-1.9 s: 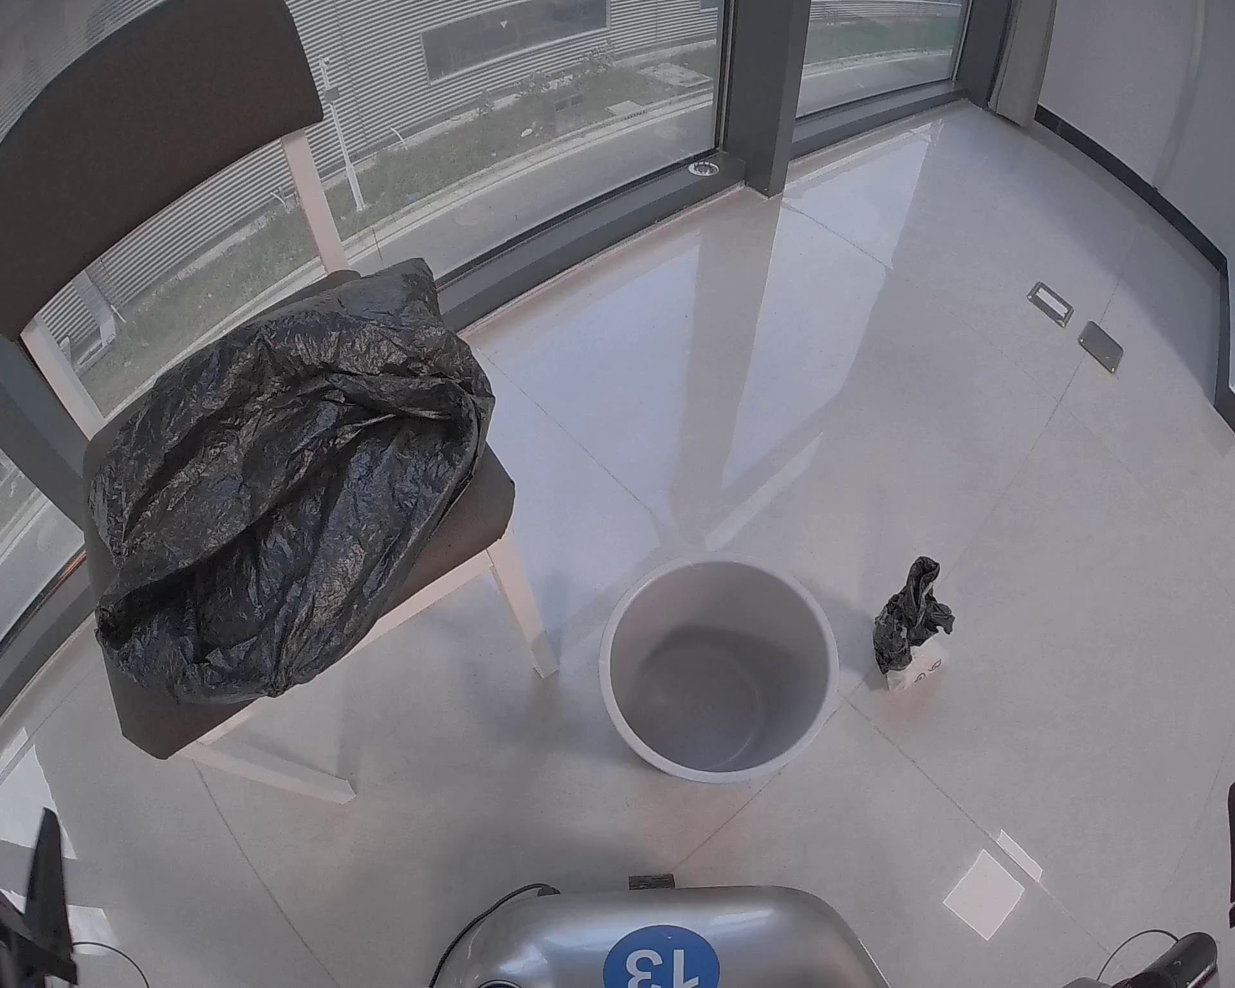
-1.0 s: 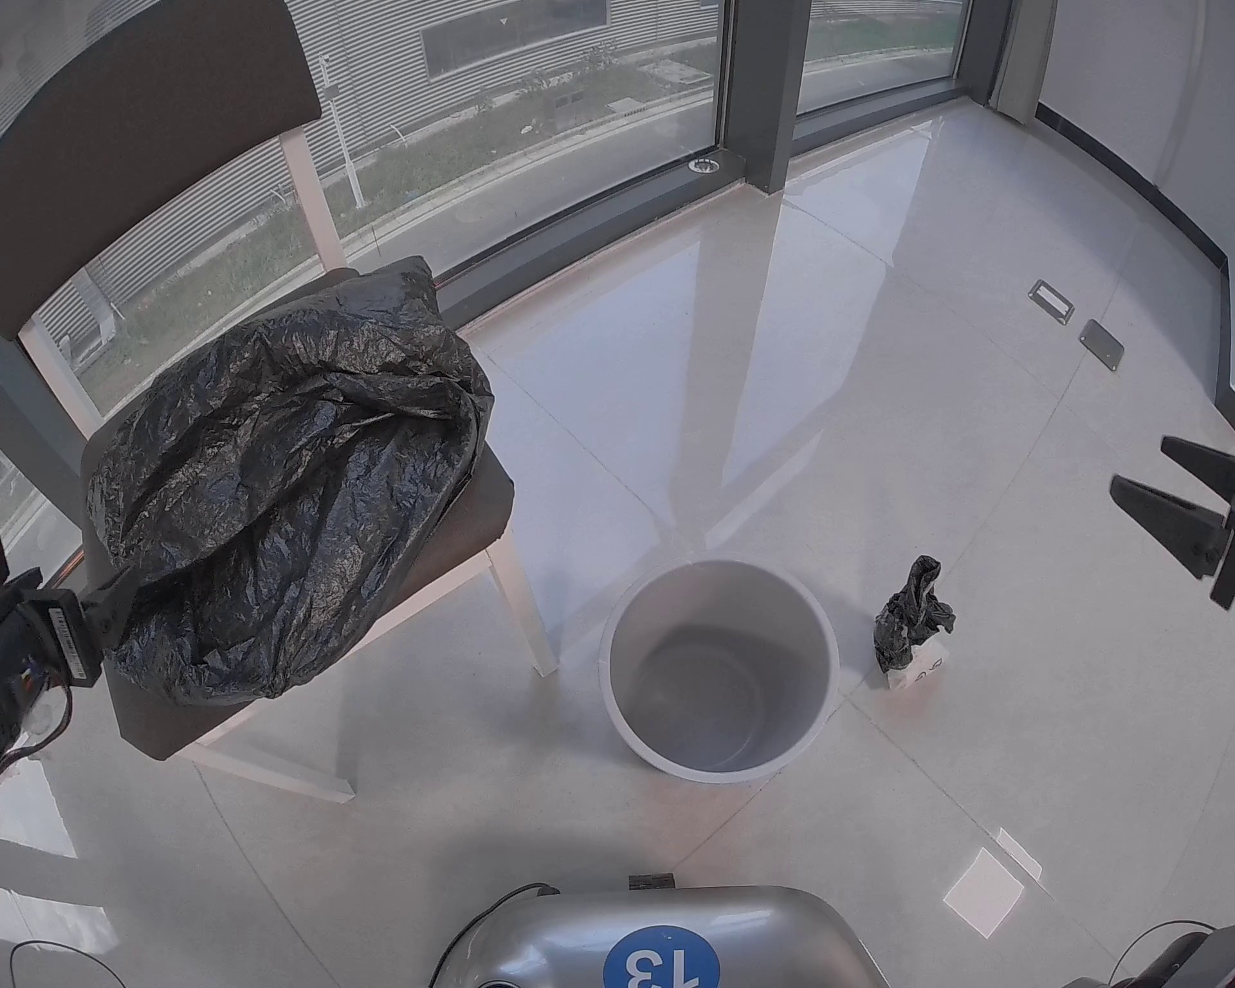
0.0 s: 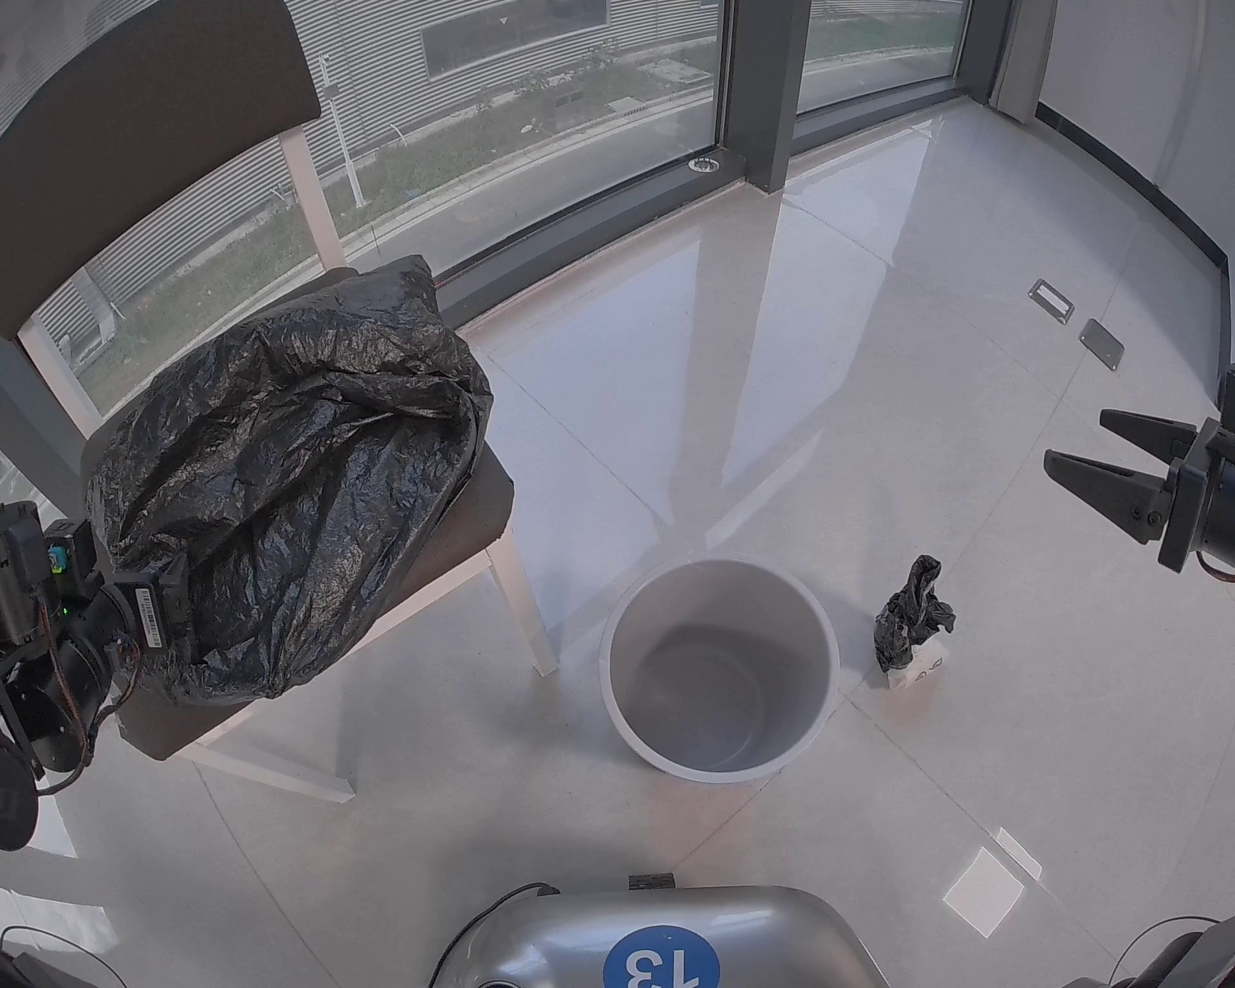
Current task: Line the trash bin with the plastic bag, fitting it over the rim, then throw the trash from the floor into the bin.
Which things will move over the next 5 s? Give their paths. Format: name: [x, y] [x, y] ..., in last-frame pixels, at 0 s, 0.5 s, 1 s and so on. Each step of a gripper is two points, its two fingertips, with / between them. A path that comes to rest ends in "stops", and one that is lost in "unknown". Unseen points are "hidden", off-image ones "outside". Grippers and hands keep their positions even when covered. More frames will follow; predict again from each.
black plastic bag: [289, 480] [289, 480] [289, 480] [288, 480] [285, 478] [285, 479] [290, 484] [308, 493] [325, 506] stops
robot's left gripper: [92, 570]/[189, 571] [82, 616]/[179, 629] [60, 595]/[156, 603] [56, 605]/[151, 617] [76, 600]/[171, 615] [119, 602]/[124, 602] [115, 587]/[120, 587] [143, 595]/[148, 596] [161, 629]/[166, 631] stops
robot's right gripper: [1049, 458]/[1102, 422] [1042, 463]/[1096, 425] [1034, 475]/[1088, 433] [1025, 484]/[1081, 442] [1020, 480]/[1077, 436] [998, 463]/[1057, 419] [860, 386]/[935, 340] [576, 462]/[675, 381] [530, 457]/[626, 381] [499, 453]/[591, 384] [485, 476]/[567, 413]

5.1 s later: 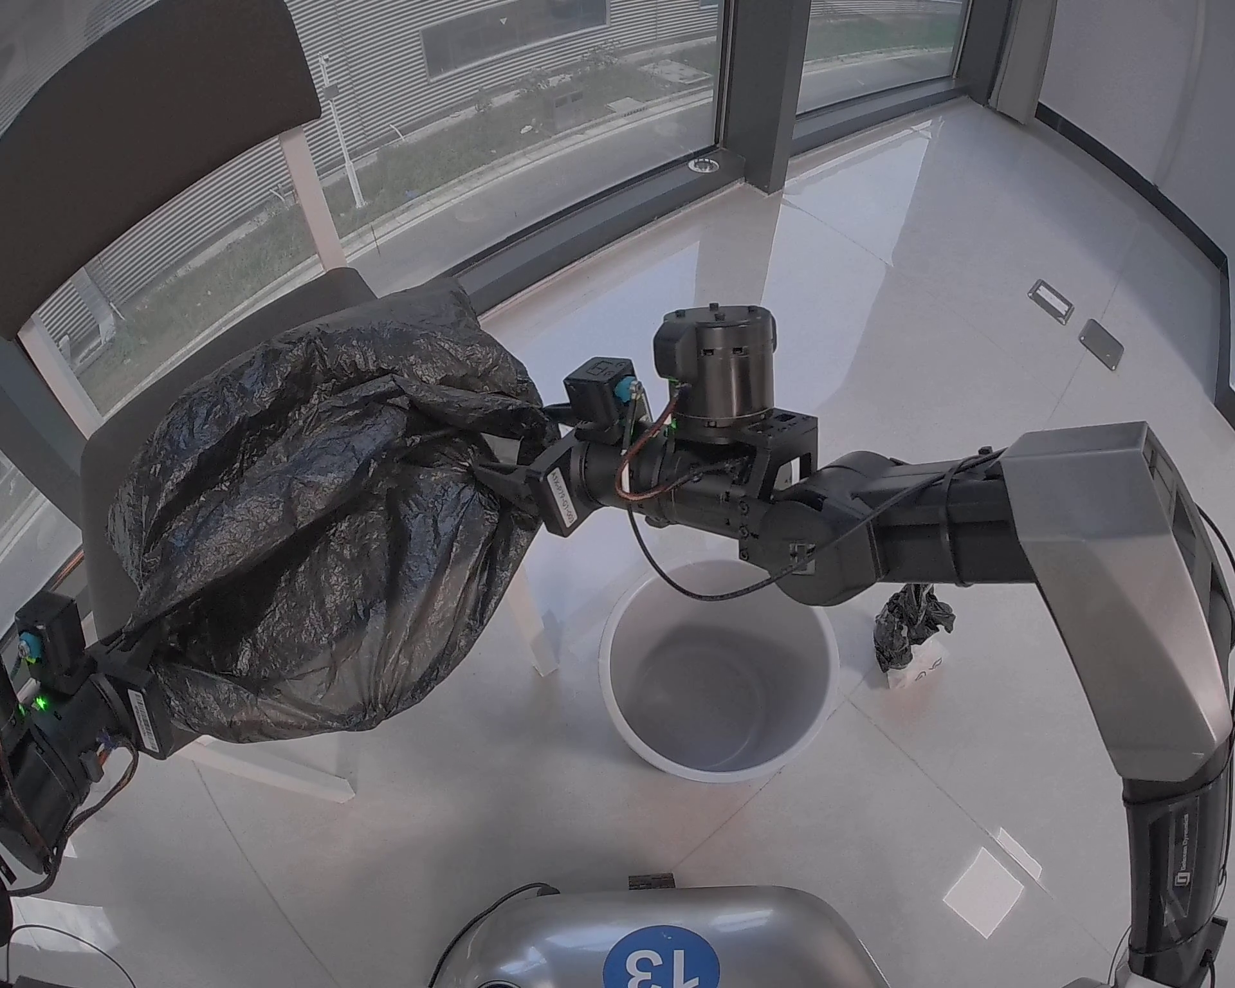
black plastic bag: [328, 511] [359, 492] [463, 503] [568, 515] [701, 594] [791, 666] [842, 706] [849, 710] [786, 690] [733, 660] [720, 662]
robot's left gripper: [158, 631]/[163, 633] [158, 624]/[163, 626] [181, 586]/[186, 587] [263, 548]/[268, 551] [476, 614]/[482, 618] [684, 714]/[690, 718] [796, 754]/[801, 757] [761, 723]/[766, 725] [702, 719]/[707, 720] [651, 701]/[657, 702] [638, 714]/[643, 716]
robot's right gripper: [491, 470]/[551, 423] [540, 449]/[547, 444] [616, 437]/[623, 433] [809, 467]/[816, 463] [947, 607]/[951, 601] [911, 742]/[915, 734] [881, 799]/[885, 790] [866, 796]/[870, 788] [783, 750]/[788, 743] [717, 721]/[721, 716] [722, 700]/[726, 696]

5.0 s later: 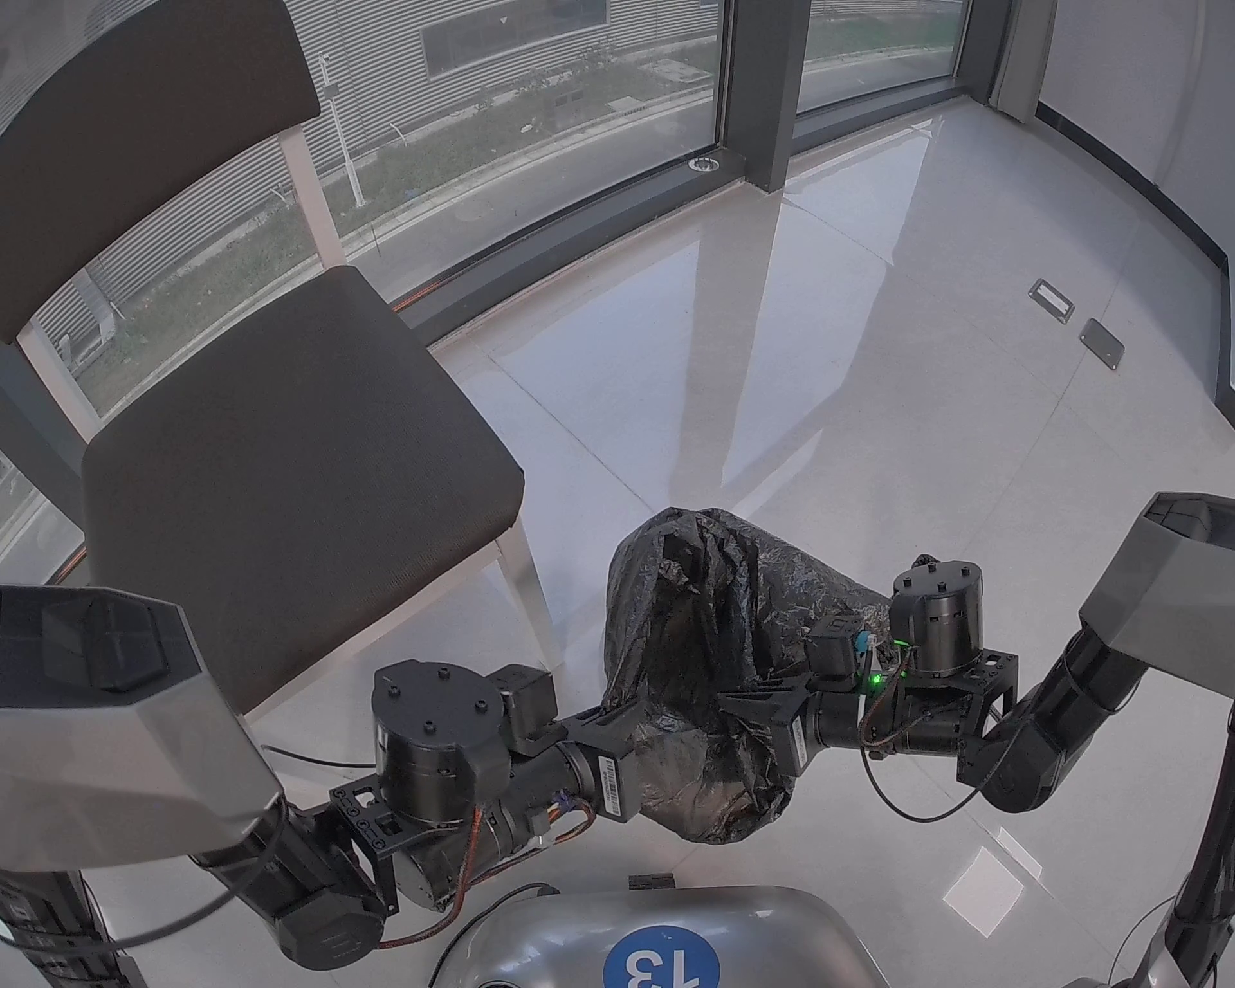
black plastic bag: [720, 662] [710, 668] [706, 682] [703, 694] [700, 700] [700, 705] [712, 697] [731, 682] [730, 680] [706, 692] [696, 699]
robot's left gripper: [638, 714]/[643, 716] [646, 725]/[651, 727] [649, 722]/[654, 724] [666, 726]/[671, 728] [671, 730]/[676, 732] [689, 741]/[694, 743] [694, 742]/[699, 743] [699, 734]/[704, 736] [695, 745]/[700, 747] [679, 738]/[684, 740] [691, 732]/[696, 734]
robot's right gripper: [722, 700]/[726, 696] [716, 692]/[720, 689] [715, 699]/[719, 696] [712, 707]/[716, 705] [698, 712]/[701, 711] [690, 712]/[693, 711] [682, 721]/[685, 720] [717, 670]/[720, 669] [749, 661]/[752, 660] [697, 678]/[700, 677] [681, 697]/[684, 697]

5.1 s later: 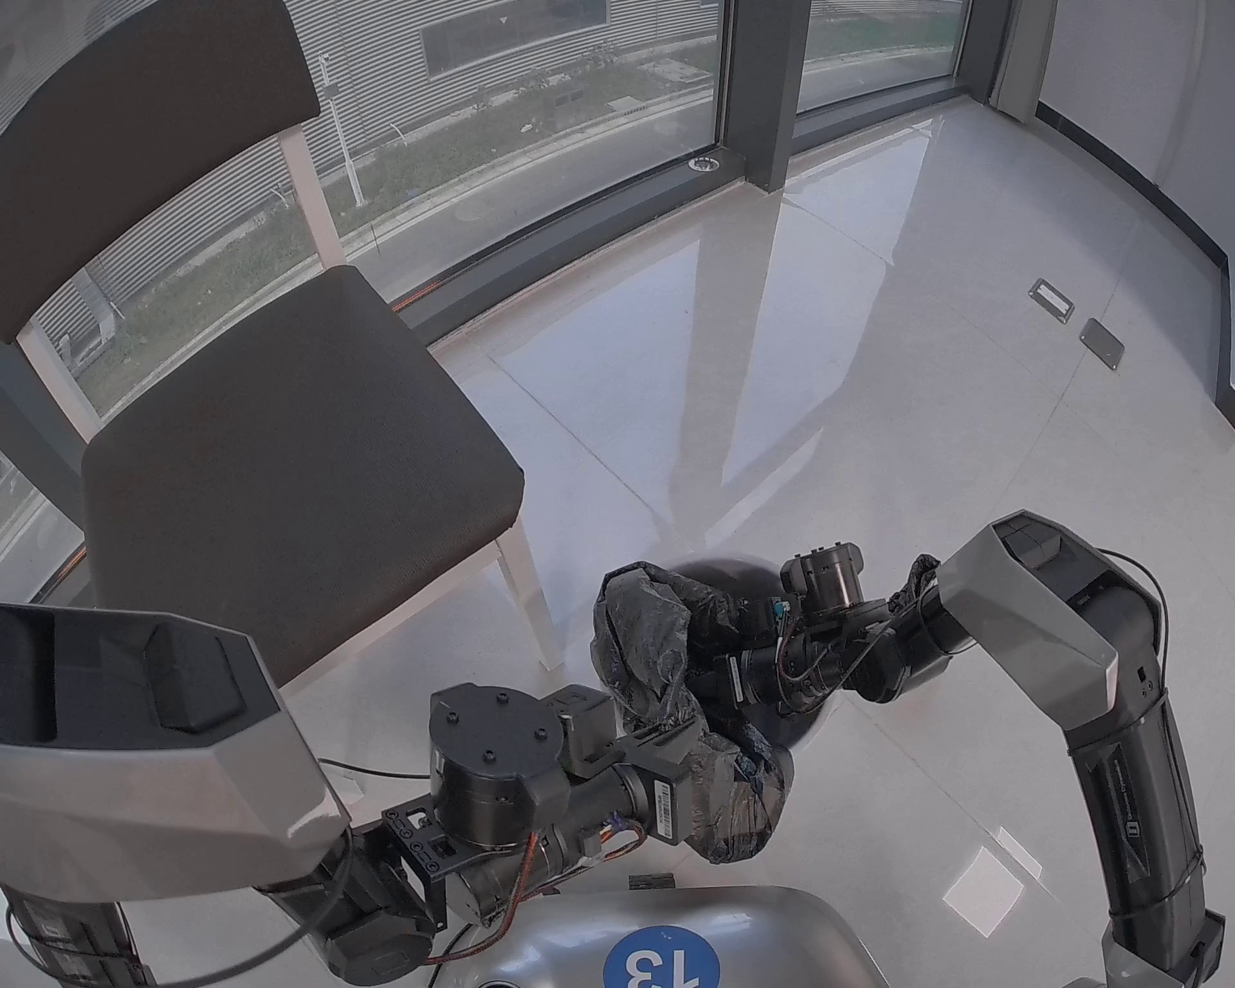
black plastic bag: [695, 700] [689, 699] [693, 686] [707, 677] [728, 677] [748, 677] [765, 671] [769, 659] [763, 653] [743, 651] [721, 645]
robot's left gripper: [694, 733]/[699, 735] [697, 734]/[703, 736] [698, 734]/[704, 736] [705, 745]/[710, 747] [710, 752]/[716, 754] [711, 755]/[716, 756] [706, 708]/[711, 709] [678, 665]/[683, 666] [649, 662]/[653, 662] [612, 658]/[617, 659] [587, 628]/[592, 628]
robot's right gripper: [677, 692]/[680, 691] [665, 679]/[668, 679] [677, 681]/[680, 681] [680, 659]/[683, 659] [718, 669]/[720, 669] [744, 646]/[746, 646] [773, 672]/[776, 671] [798, 650]/[801, 649] [839, 642]/[841, 641] [812, 643]/[814, 642] [776, 636]/[779, 635]

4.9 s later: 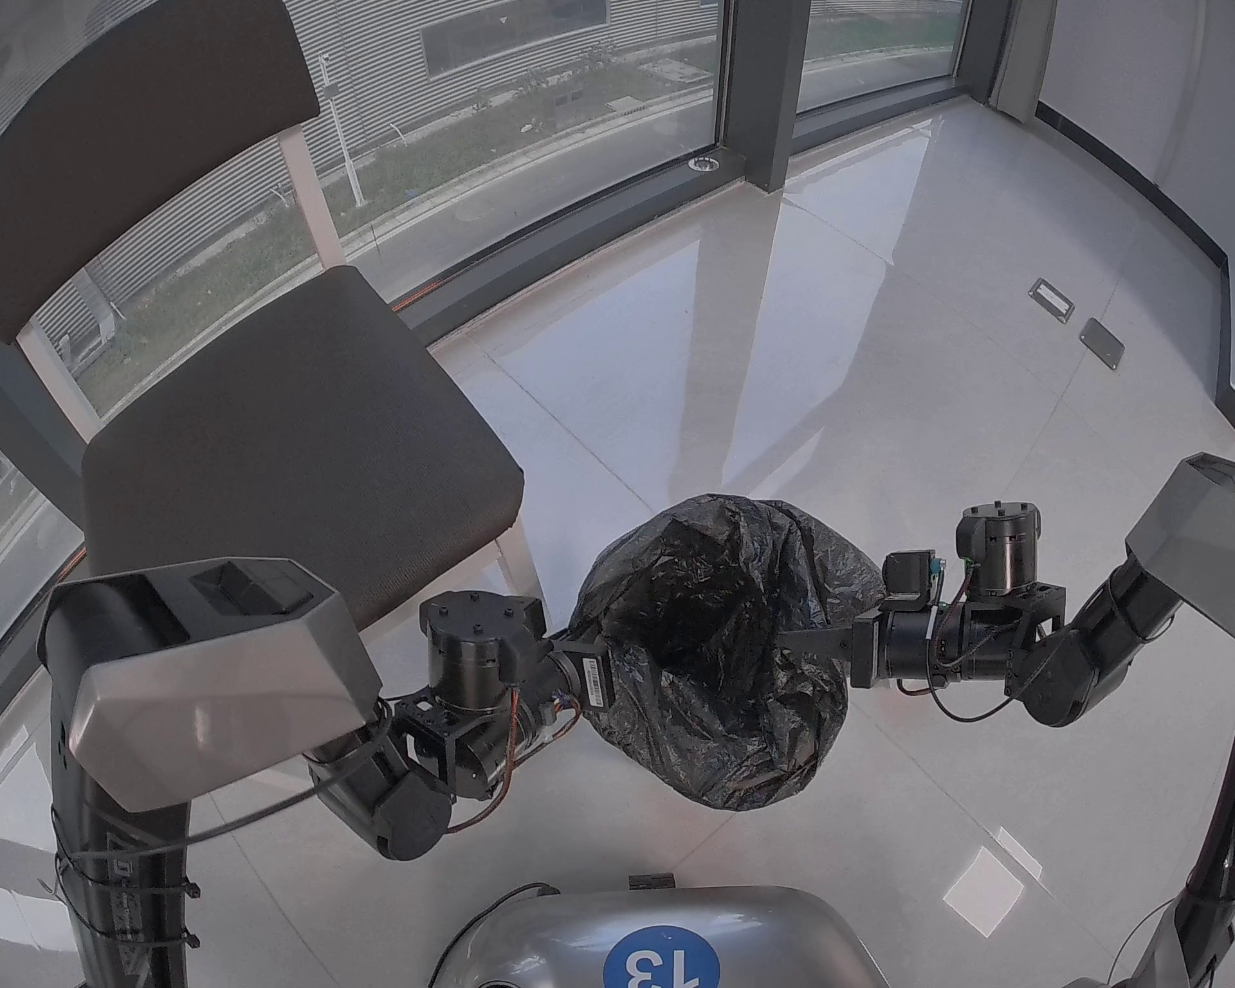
robot's left gripper: [591, 635]/[595, 636] [586, 620]/[590, 621] [575, 606]/[601, 608] [542, 599]/[642, 608] [538, 593]/[641, 604] [537, 595]/[640, 606] [539, 596]/[643, 608] [547, 603]/[652, 615] stops
robot's right gripper: [782, 641]/[785, 640] [771, 629]/[774, 628] [766, 630]/[769, 629] [763, 629]/[765, 628] [758, 629]/[771, 624] [743, 628]/[791, 609] [831, 613]/[881, 583] [896, 632]/[943, 588] [877, 645]/[923, 593] [876, 632]/[904, 600] [867, 645]/[869, 643]

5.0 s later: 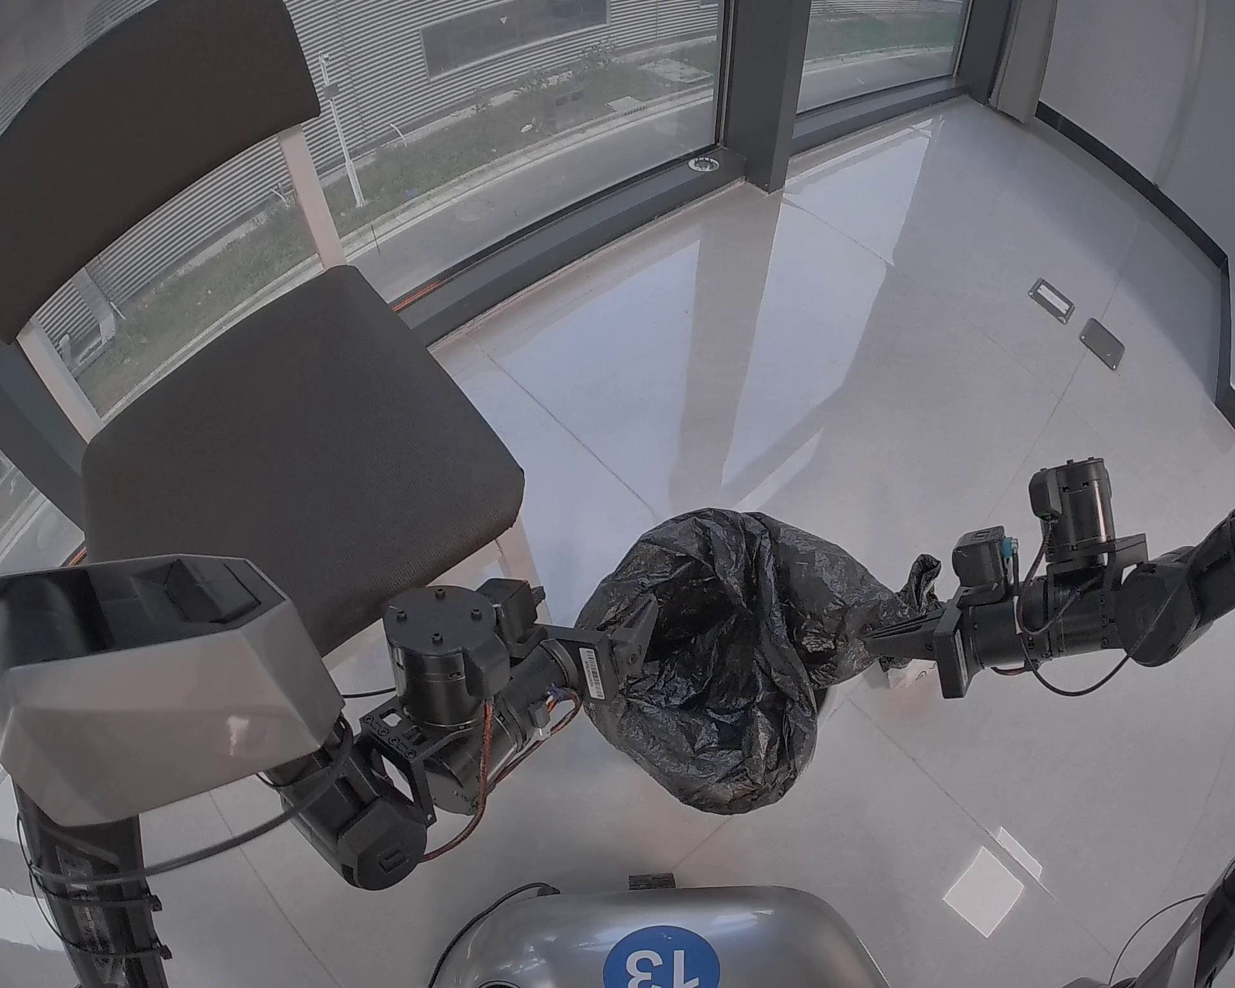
black plastic bag: [731, 652] [729, 652] [725, 653] [714, 655] [706, 659] [698, 662] stops
robot's right gripper: [867, 645]/[869, 643] [815, 694]/[857, 637] [814, 679]/[861, 618] [785, 677]/[830, 620] [753, 678]/[797, 626] [718, 699]/[764, 644] [719, 678]/[723, 674] [699, 681]/[705, 676] [712, 675]/[760, 640] [730, 682]/[783, 637] [693, 697]/[746, 649]

